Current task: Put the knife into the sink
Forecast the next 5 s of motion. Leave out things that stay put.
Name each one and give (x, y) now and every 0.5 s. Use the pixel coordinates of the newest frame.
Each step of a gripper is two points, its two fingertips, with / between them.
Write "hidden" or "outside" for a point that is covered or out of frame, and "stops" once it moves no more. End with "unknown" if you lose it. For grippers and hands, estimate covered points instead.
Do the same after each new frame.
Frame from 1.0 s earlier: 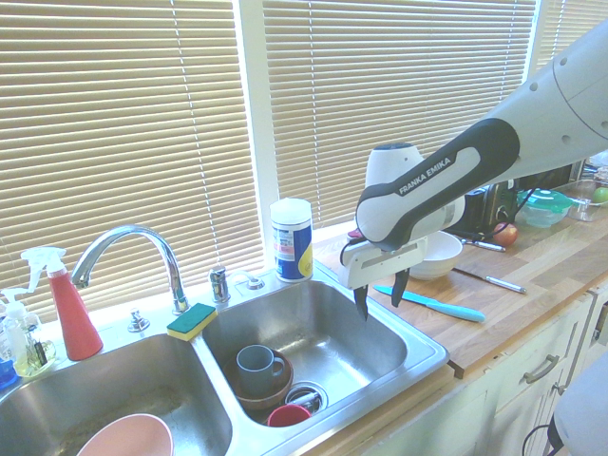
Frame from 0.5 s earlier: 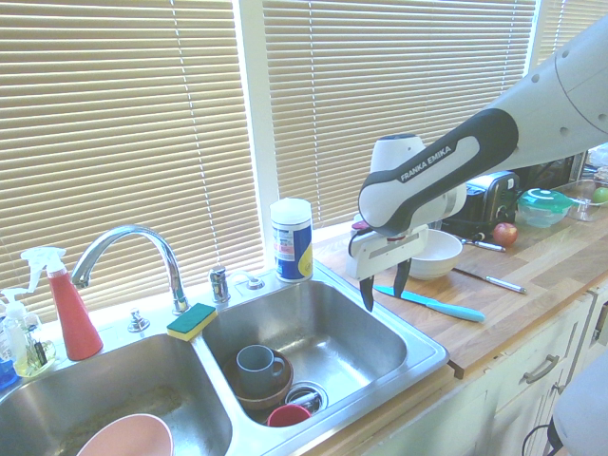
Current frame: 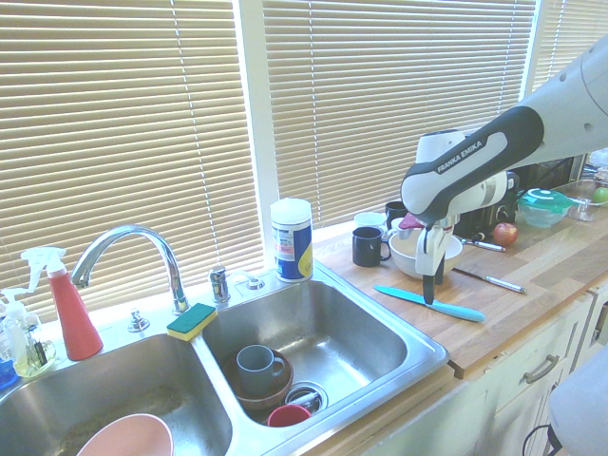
turquoise knife: (429, 303) (429, 303) (429, 303) (429, 303) (429, 303) (428, 306) (427, 307) (424, 295) (409, 270) (379, 265) (338, 298)
robot gripper: (429, 304)/(439, 285) (445, 316)/(453, 296) (435, 320)/(446, 299) (432, 319)/(444, 300) (432, 319)/(442, 304) (435, 317)/(441, 308) (436, 316)/(441, 310) (433, 305)/(438, 298) (416, 280)/(422, 273) (384, 274)/(391, 268) (342, 307)/(351, 301)

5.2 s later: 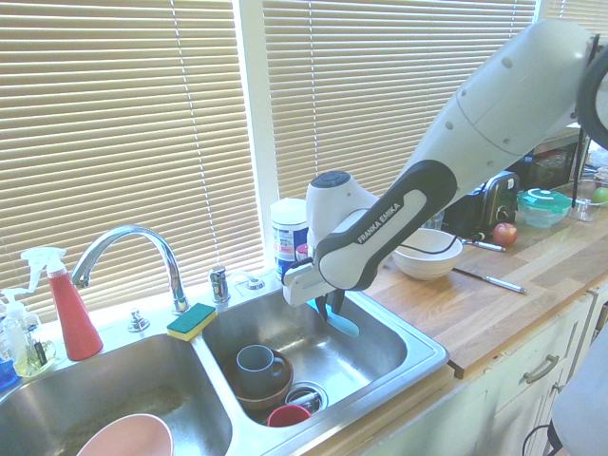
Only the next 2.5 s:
turquoise knife: (322, 311) (318, 344) (320, 358) (322, 370) (324, 381) (326, 382)
robot gripper: (325, 320)/(334, 314) (320, 354)/(328, 348) (321, 368)/(330, 363) (323, 381)/(332, 376) (325, 392)/(335, 388) (328, 392)/(336, 388)

